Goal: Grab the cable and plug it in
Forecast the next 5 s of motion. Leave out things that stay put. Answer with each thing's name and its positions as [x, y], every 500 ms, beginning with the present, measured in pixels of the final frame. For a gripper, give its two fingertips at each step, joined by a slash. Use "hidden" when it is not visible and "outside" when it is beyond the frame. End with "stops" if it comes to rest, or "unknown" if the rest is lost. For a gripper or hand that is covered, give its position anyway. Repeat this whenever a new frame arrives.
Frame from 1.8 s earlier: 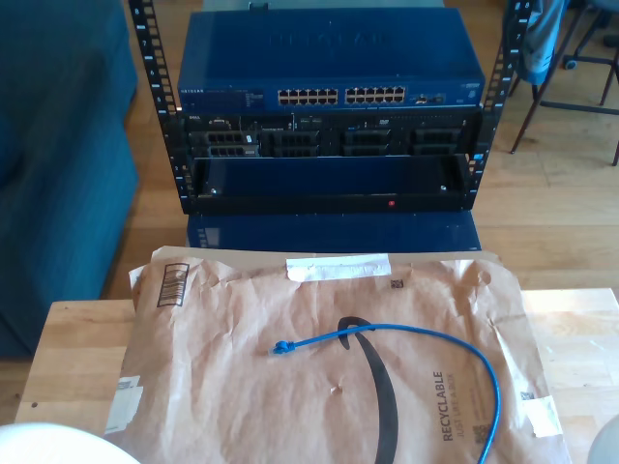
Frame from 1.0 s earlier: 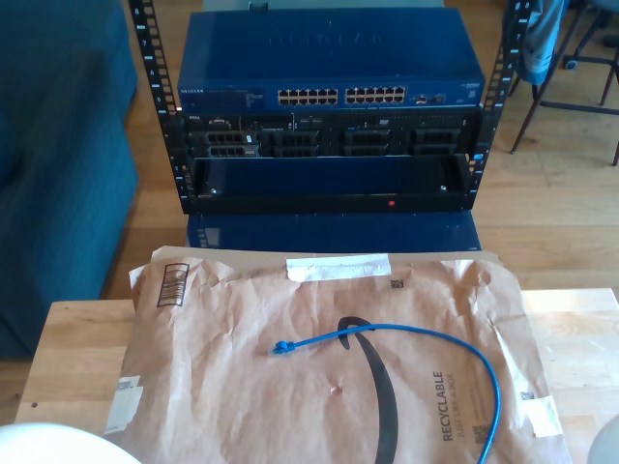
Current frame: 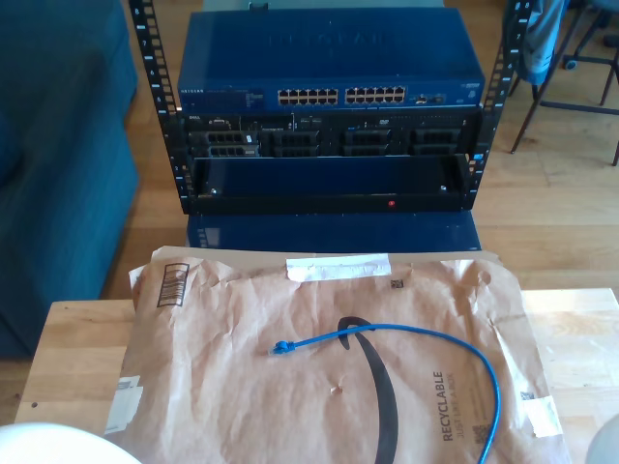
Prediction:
robot's left gripper: outside outside outside outside outside outside/[3, 457] outside/[44, 444] outside/[84, 429] outside/[87, 424] stops
robot's right gripper: outside outside outside outside [613, 370]/outside [431, 348]/[463, 409] [323, 355]/[350, 409] [284, 325]/[302, 372] [293, 322]/[302, 366] [304, 321]/[310, 353] [302, 313]/[306, 341]

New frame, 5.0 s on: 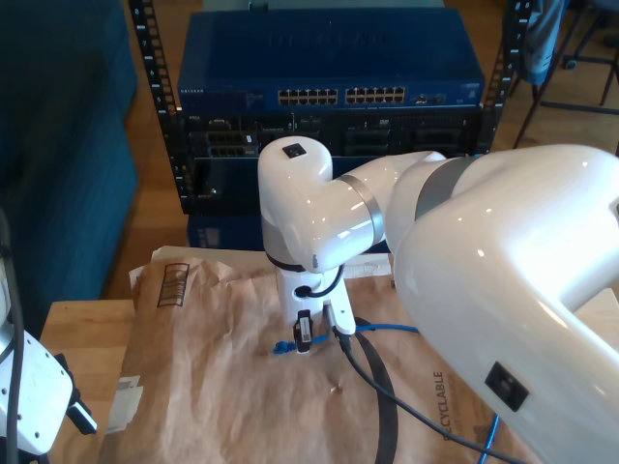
blue ethernet cable: [429, 348] [429, 348] [429, 348] [429, 348] [483, 333] [502, 320] [499, 301] [496, 278] [497, 272] stops
robot's left gripper: outside/[88, 426] outside/[89, 427] outside/[89, 427] outside/[89, 426] [143, 427]/[162, 370] [262, 323]/[275, 268] [315, 269]/[327, 212] [328, 256]/[342, 201] [359, 238]/[376, 179] [344, 195]/[354, 137] [354, 191]/[365, 135]
robot's right gripper: [302, 313]/[306, 341] [292, 332]/[297, 357] [292, 331]/[297, 353] [296, 342]/[297, 349] [351, 296]/[352, 304] [412, 256]/[411, 265] [390, 230]/[388, 238] [403, 183]/[402, 191] [407, 171]/[405, 180] [406, 175]/[404, 183] [404, 179]/[403, 188]

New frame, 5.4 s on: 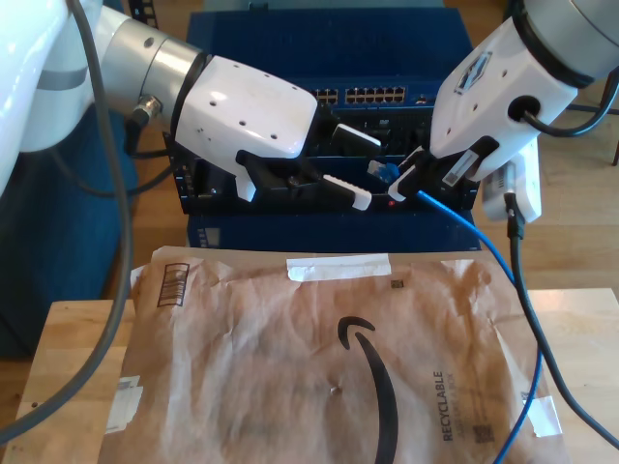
blue ethernet cable: [495, 274] [494, 275] [491, 276] [489, 277] [485, 283] [477, 292] [444, 274] [441, 265] [431, 250] [422, 240] [416, 240]
robot's left gripper: [356, 195]/[366, 148] [361, 189]/[368, 158] [363, 186]/[368, 163] [367, 188]/[368, 181] [372, 181]/[374, 174] [371, 179]/[372, 172] [343, 135]/[343, 129] [306, 138]/[307, 135] [292, 115]/[295, 114] [262, 90]/[267, 90] [229, 80]/[236, 81]
robot's right gripper: [403, 179]/[401, 187] [402, 180]/[400, 188] [396, 181]/[395, 190] [396, 181]/[394, 190] [396, 181]/[394, 190] [406, 148]/[400, 194] [416, 92]/[429, 178] [419, 44]/[435, 141] [360, 22]/[371, 128] [299, 40]/[311, 145] outside/[290, 114]

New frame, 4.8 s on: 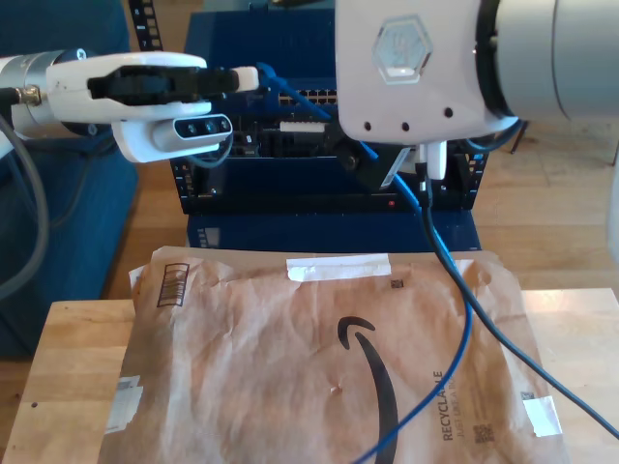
blue ethernet cable: [421, 242] [410, 237] [410, 242] [410, 244] [414, 244] [442, 233] [449, 240] [473, 226] [467, 231] [538, 258] [578, 280]
robot's left gripper: [252, 86]/[259, 86] [227, 81]/[234, 81] [225, 83]/[232, 84] [224, 84]/[232, 85] [219, 86]/[228, 86] [225, 95]/[234, 95] [231, 103]/[240, 103] [229, 103]/[238, 103] [168, 72]/[229, 74] [126, 116]/[145, 118] [55, 276]/[68, 246]
robot's right gripper: [289, 5]/[295, 119] [278, 15]/[286, 129] [267, 24]/[278, 134] [254, 53]/[264, 138] [255, 53]/[261, 112] [253, 59]/[258, 112] [253, 61]/[258, 110] [252, 78]/[254, 96] [248, 98]/[249, 112] [364, 126]/[365, 138] [440, 184]/[439, 193]

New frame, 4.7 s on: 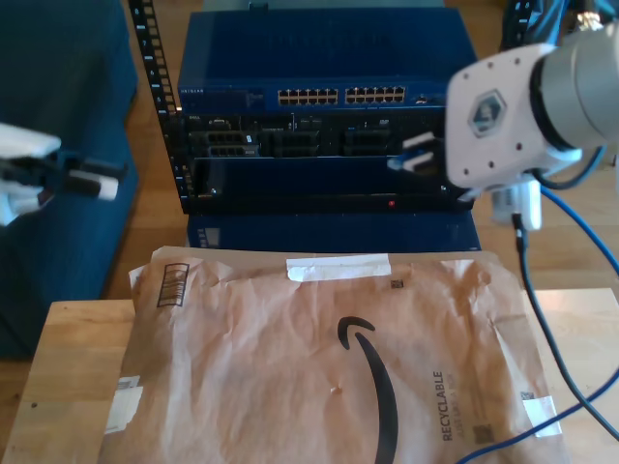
blue ethernet cable: [575, 271] [580, 287] [583, 300] [583, 302] [585, 302] [587, 302] [587, 302] [585, 302] [583, 304] [581, 309] [576, 329]
robot's left gripper: [108, 192]/[116, 180] [28, 303]/[48, 262] outside outside outside outside outside outside outside stops
robot's right gripper: [418, 154]/[418, 164] [438, 209]/[438, 217] [433, 244]/[433, 252] [428, 243]/[428, 251] [429, 250]/[429, 258] [431, 260]/[431, 268] [432, 260]/[432, 268] [432, 270]/[432, 277] [431, 279]/[431, 286] [429, 281]/[429, 289] [412, 297]/[413, 305]

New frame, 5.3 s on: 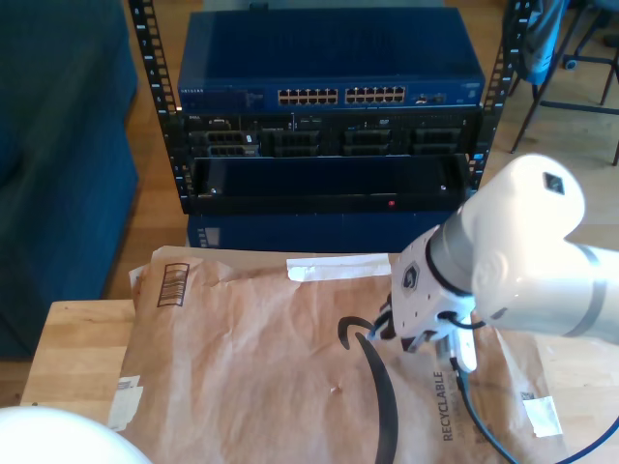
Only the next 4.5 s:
blue ethernet cable: [571, 351] [564, 309] [551, 276] [539, 282] [521, 278] [518, 270] [516, 267] [507, 268] [503, 270] [501, 271]
robot's right gripper: [386, 321]/[386, 328] [381, 238]/[381, 245] [374, 179]/[375, 187] [338, 185]/[340, 193] [337, 172]/[338, 180] [352, 163]/[352, 171] [355, 142]/[355, 150] [393, 105]/[392, 111] [413, 113]/[411, 119] [414, 118]/[413, 124]

